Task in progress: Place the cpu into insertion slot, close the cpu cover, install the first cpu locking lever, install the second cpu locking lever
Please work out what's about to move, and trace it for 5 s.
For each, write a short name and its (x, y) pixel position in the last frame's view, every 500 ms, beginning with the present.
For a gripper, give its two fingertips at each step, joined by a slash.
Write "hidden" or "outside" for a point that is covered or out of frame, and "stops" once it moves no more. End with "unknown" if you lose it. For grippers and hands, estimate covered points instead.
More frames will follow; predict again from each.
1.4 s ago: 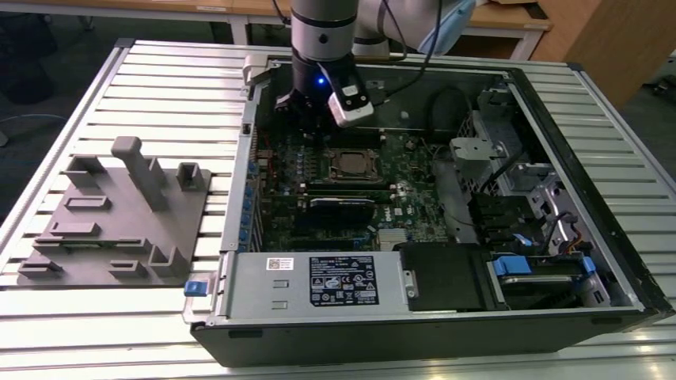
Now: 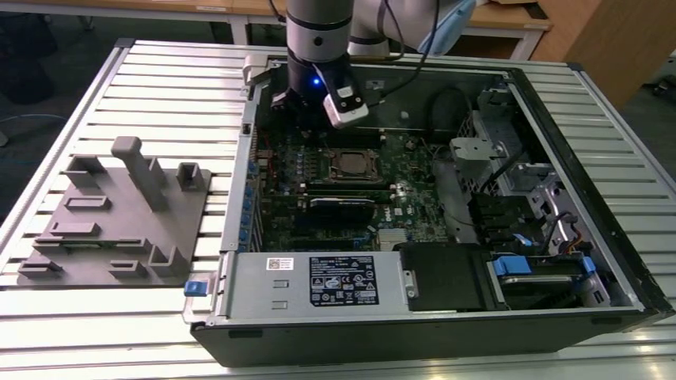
gripper: (314, 147)/(314, 147) (314, 144)/(314, 144) (314, 143)/(314, 143) (312, 142)/(312, 142) (309, 140)/(309, 140) (308, 135)/(308, 135) (308, 132)/(307, 132) (307, 131)/(306, 131) (306, 128)/(306, 128) stops

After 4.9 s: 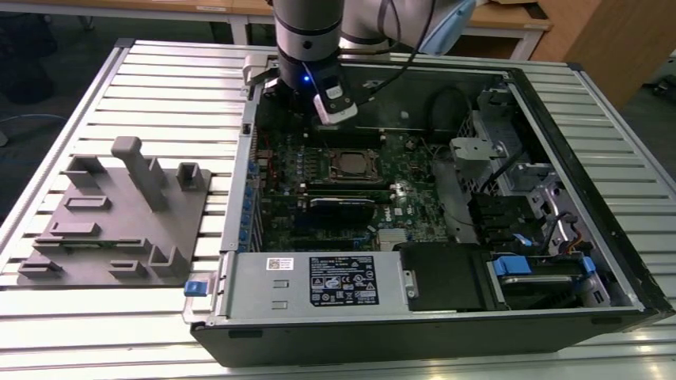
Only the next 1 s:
gripper: (308, 125)/(308, 125) (316, 126)/(315, 126) (325, 126)/(325, 126)

